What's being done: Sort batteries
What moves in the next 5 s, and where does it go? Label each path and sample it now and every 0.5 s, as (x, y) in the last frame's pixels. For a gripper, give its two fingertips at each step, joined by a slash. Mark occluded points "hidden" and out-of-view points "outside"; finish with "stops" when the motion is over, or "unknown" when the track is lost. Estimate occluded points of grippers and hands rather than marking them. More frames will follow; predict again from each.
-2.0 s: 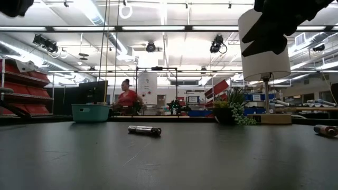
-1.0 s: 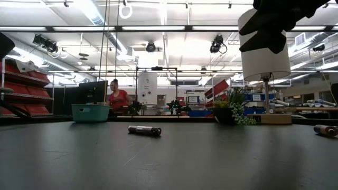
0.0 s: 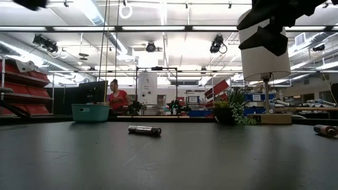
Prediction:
left gripper: outside (87, 40)/(98, 19) (139, 43)/(147, 25) (154, 48)/(161, 33) (159, 48)/(164, 34) stops
right gripper: (238, 47)/(237, 28) (241, 42)/(242, 23) (301, 82)/(296, 66) (317, 98)/(306, 90) outside outside outside outside outside outside outside

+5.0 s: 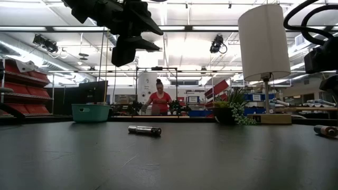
small cylindrical battery: hidden hidden hidden (238, 41) (199, 11) (178, 12) (173, 14) (173, 35) (125, 69) (112, 120) (112, 120)
left gripper: (160, 49)/(164, 34) (160, 49)/(164, 34) (163, 44)/(167, 28) (174, 20)/(176, 4) (179, 16)/(177, 0) (185, 20)/(181, 3) (185, 20)/(178, 13) (175, 39)/(177, 34) (125, 72)/(127, 69) (106, 88)/(109, 88) (114, 84)/(119, 82)
right gripper: outside outside outside (237, 46)/(237, 34) (197, 15)/(194, 3) (179, 16)/(174, 5) (169, 14)/(173, 6) (191, 9)/(190, 2) (217, 9)/(219, 4) (204, 23)/(202, 13) (201, 32)/(197, 23)

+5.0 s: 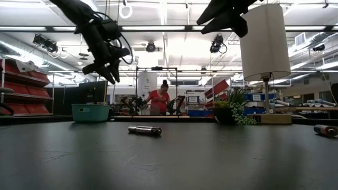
left gripper: (114, 84)/(119, 82) (123, 93)/(130, 92) (120, 101)/(128, 100) (117, 110)/(125, 109) (115, 116)/(124, 115) (112, 118)/(121, 118) (110, 120)/(118, 120) (109, 121)/(117, 120) (110, 121)/(118, 120) (110, 121)/(117, 120) (110, 121)/(115, 120)
right gripper: (201, 32)/(197, 23) (196, 23)/(194, 12) (203, 20)/(200, 10) (209, 18)/(206, 8) (213, 14)/(210, 6) (212, 14)/(209, 5) (212, 14)/(209, 5) (212, 13)/(209, 4) stops

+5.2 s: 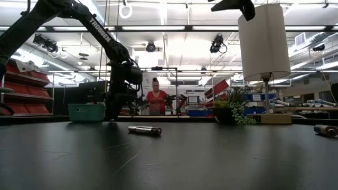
small cylindrical battery: (112, 120) (111, 120) (112, 120) (112, 120) (116, 120) (124, 120) stops
left gripper: (110, 121)/(114, 120) (109, 120)/(113, 120) (105, 120)/(108, 119) (111, 114)/(114, 114) (110, 121)/(113, 121) (117, 118)/(119, 117) (123, 105)/(126, 105) (125, 110)/(136, 109) (123, 115)/(135, 114) (121, 118)/(131, 117) (120, 109)/(129, 108)

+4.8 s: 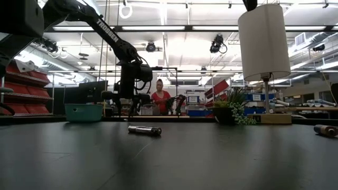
left gripper: (119, 118)/(129, 118) (121, 95)/(130, 93) (124, 71)/(132, 69) (125, 60)/(133, 57) (123, 96)/(134, 94) (130, 109)/(141, 108) (131, 108)/(145, 107) (127, 111)/(142, 110) (123, 114)/(136, 114) (123, 112)/(132, 112) (123, 109)/(127, 109)
right gripper: outside outside outside (178, 14)/(178, 2) (189, 8)/(188, 1) outside outside outside outside outside outside

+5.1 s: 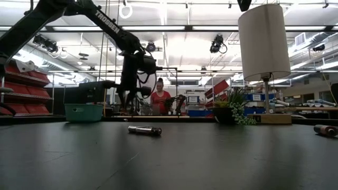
left gripper: (124, 109)/(126, 108) (124, 110)/(130, 110) (125, 109)/(132, 109) (122, 116)/(129, 117) (129, 107)/(133, 108) (124, 107)/(127, 107) (127, 93)/(129, 92) (121, 99)/(125, 99) (121, 107)/(127, 107) (124, 114)/(130, 114) (122, 116)/(129, 116)

